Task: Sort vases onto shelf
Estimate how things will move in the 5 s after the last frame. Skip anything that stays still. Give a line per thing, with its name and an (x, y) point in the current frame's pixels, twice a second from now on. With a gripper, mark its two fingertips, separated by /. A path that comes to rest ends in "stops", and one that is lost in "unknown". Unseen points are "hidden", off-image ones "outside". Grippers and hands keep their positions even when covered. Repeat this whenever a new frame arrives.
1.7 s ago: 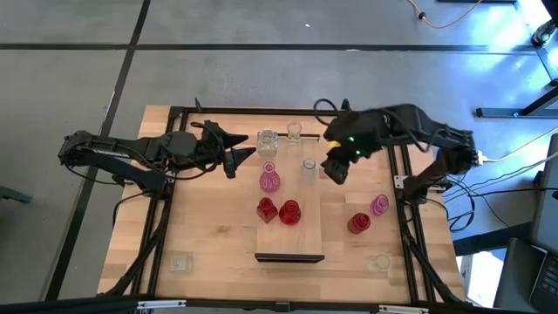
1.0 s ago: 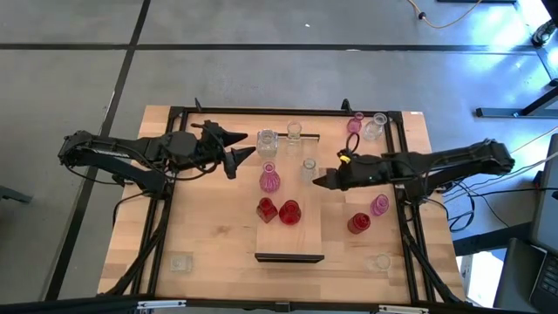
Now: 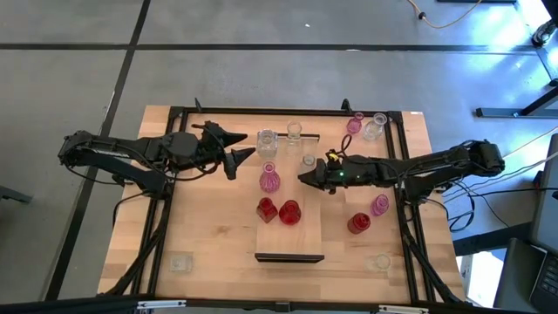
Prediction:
slim clear glass vase: (308, 167) (306, 162) (305, 157) stops
robot's right gripper: (298, 177)/(300, 179) (298, 167)/(300, 169) (304, 168)/(306, 170) (318, 141)/(322, 142) (306, 141)/(308, 139) (307, 142)/(307, 142) (303, 146)/(303, 146) (304, 148)/(304, 148) (307, 149)/(307, 149) (308, 147)/(308, 147) (308, 143)/(308, 143)

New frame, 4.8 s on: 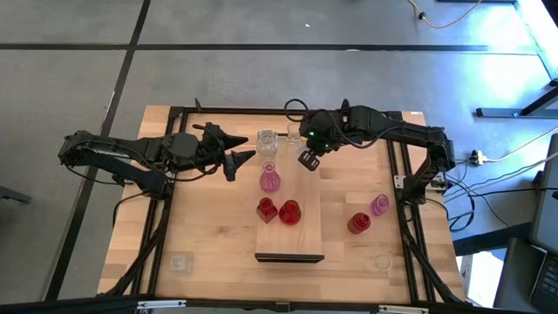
robot's right gripper: (310, 146)/(310, 146) (308, 141)/(309, 141) (311, 140)/(318, 135) (308, 142)/(313, 138) (308, 146)/(313, 142) (307, 145)/(308, 144) (310, 146)/(311, 146) (311, 144)/(311, 144) (315, 139)/(315, 139) (315, 135)/(315, 135) (311, 138)/(311, 138)

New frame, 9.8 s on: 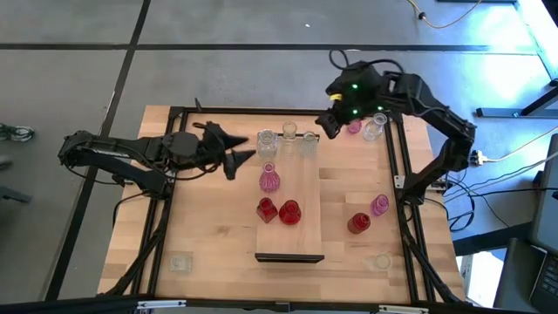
robot's left gripper: (249, 140)/(256, 151) (247, 201)/(244, 208) (217, 261)/(218, 266) (174, 261)/(188, 266) (171, 263)/(186, 269) (176, 262)/(186, 266) (181, 263)/(188, 265) (203, 239)/(210, 242) (241, 232)/(247, 237) (251, 237)/(258, 242) (259, 232)/(266, 237)
robot's right gripper: (316, 123)/(319, 121) (322, 117)/(324, 113) (322, 116)/(324, 112) (319, 119)/(321, 115) (319, 119)/(321, 115) (319, 121)/(320, 117) (317, 119)/(319, 115) (317, 117)/(318, 113) (324, 124)/(326, 120) (330, 129)/(331, 124) (331, 130)/(332, 125)

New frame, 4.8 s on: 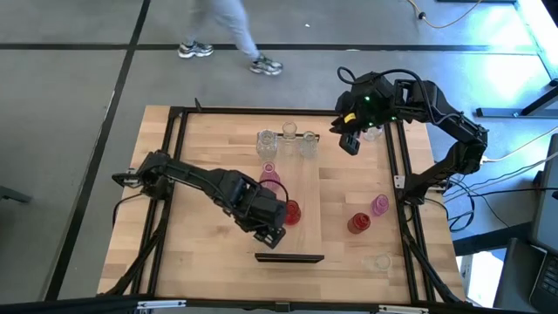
robot's left gripper: (257, 231)/(264, 237) (261, 233)/(268, 238) (262, 234)/(272, 241) (255, 225)/(266, 231) (240, 233)/(249, 242) (226, 246)/(231, 250) (235, 233)/(239, 237) (238, 240)/(243, 244) (246, 233)/(250, 237) (248, 231)/(252, 235) (250, 229)/(254, 233)
robot's right gripper: (331, 130)/(333, 125) (331, 130)/(332, 125) (331, 130)/(332, 125) (339, 137)/(340, 133) (337, 184)/(336, 182) (318, 226)/(318, 225) (303, 234)/(304, 235) (288, 239)/(288, 239) (282, 233)/(282, 233) stops

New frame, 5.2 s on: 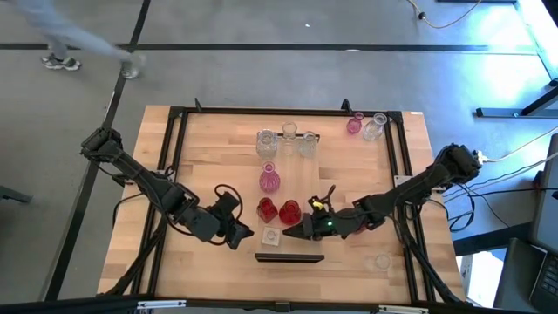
round clear glass vase: (379, 263) (379, 263) (379, 263) (379, 263) (379, 263) (377, 261) (370, 252) (355, 237) (341, 236) (332, 237) (326, 235)
robot's right gripper: (283, 234)/(283, 234) (330, 222)/(330, 222) (361, 222)/(367, 219) (389, 251)/(397, 246) (385, 260)/(391, 257) (386, 260)/(387, 260) (375, 248)/(375, 248) (358, 225)/(358, 225) (342, 221)/(342, 221) (326, 228)/(326, 228) (320, 230)/(321, 228)

